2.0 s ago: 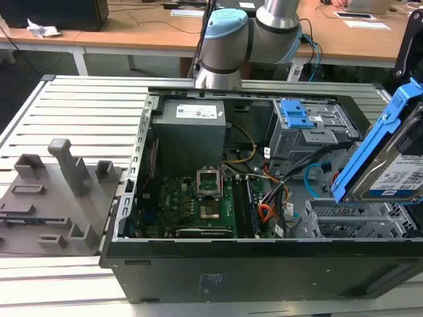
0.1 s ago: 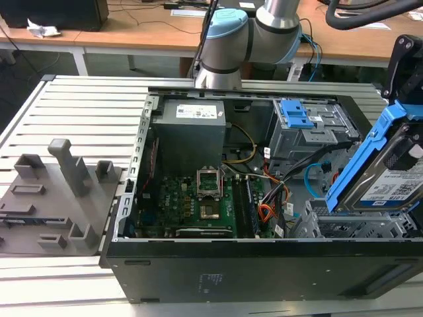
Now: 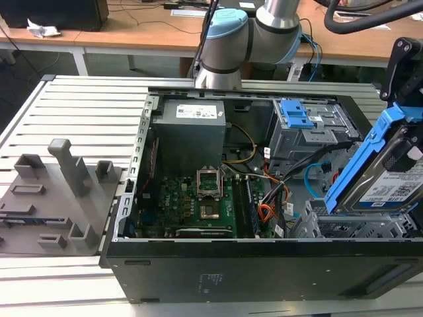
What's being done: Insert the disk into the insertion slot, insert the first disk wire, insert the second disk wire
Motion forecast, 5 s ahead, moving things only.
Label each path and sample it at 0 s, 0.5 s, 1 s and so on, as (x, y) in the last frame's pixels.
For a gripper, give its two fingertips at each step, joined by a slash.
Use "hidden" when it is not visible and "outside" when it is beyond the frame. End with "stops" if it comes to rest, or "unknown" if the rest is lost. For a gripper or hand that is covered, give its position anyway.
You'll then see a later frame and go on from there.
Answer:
hard disk in blue caddy: (397, 162) (395, 165) (393, 169) (390, 172) (386, 173) (382, 173) (377, 174) (373, 174) stops
gripper: (382, 147)/(395, 166) (379, 151)/(392, 169) (377, 154)/(389, 173) (374, 158)/(386, 177) (370, 163)/(382, 181) (364, 155)/(375, 172) (359, 154)/(369, 170) (355, 160)/(365, 177) (350, 167)/(360, 184) (350, 167)/(359, 184) (353, 164)/(363, 181)

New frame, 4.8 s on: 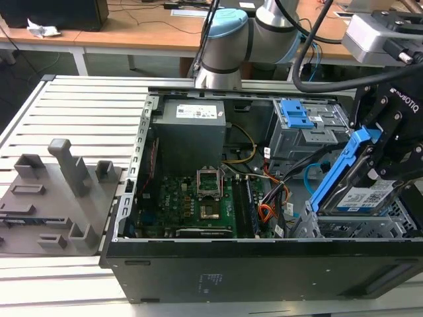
hard disk in blue caddy: (370, 174) (371, 174) (370, 179) (367, 184) (366, 186) (355, 199) (345, 214) (339, 223) stops
gripper: (352, 166)/(361, 183) (353, 166)/(362, 182) (351, 171)/(360, 188) (347, 176)/(356, 192) (345, 179)/(354, 195) (345, 179)/(353, 196) (344, 177)/(355, 198) (347, 184)/(351, 192) (349, 188)/(349, 188) (349, 188)/(349, 188) (354, 188)/(354, 188)

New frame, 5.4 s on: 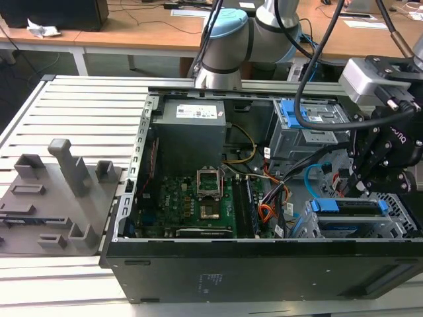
gripper: (350, 193)/(350, 193) (344, 201)/(345, 201) (348, 203)/(349, 204) (349, 203)/(350, 204) (350, 203)/(350, 203) (350, 202)/(351, 202) (352, 200)/(352, 200) (357, 193)/(358, 193) (367, 181)/(367, 181) (367, 181)/(367, 181) (362, 172)/(369, 184)

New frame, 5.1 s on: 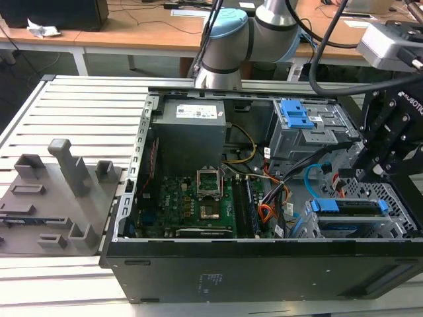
gripper: (359, 167)/(366, 178) (352, 151)/(358, 162) (350, 145)/(356, 155) (349, 149)/(354, 158) (349, 154)/(354, 163) (345, 161)/(349, 171) (343, 165)/(348, 174) (345, 168)/(347, 171) (346, 169)/(347, 172) (349, 175)/(351, 178) (351, 178)/(352, 181)

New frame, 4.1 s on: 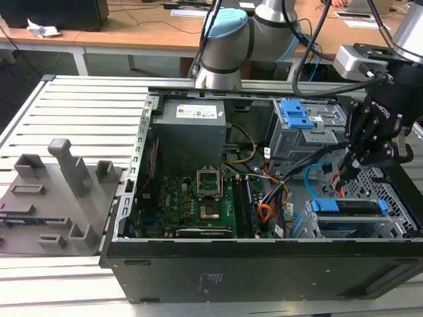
red and orange power cable with black connector: (340, 182) (343, 185) (345, 188) (347, 191) (349, 193) stops
gripper: (346, 169)/(348, 172) (349, 175)/(351, 178) (351, 179)/(353, 182) (355, 185)/(356, 188) (359, 191)/(360, 195) (360, 189)/(362, 192) (362, 192)/(364, 196) stops

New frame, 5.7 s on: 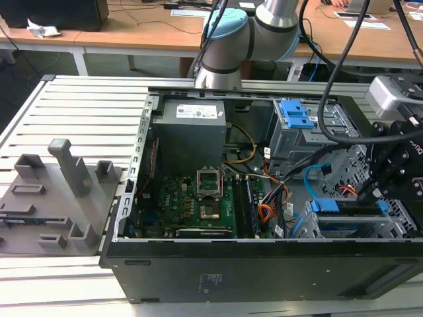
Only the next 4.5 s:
gripper: (365, 194)/(367, 198) (365, 195)/(367, 199) (365, 198)/(367, 201) (365, 198)/(367, 201) (364, 195)/(368, 203) (368, 191)/(372, 199) (374, 183)/(379, 191) (376, 181)/(380, 190) (378, 185)/(378, 186) (378, 185)/(378, 185)

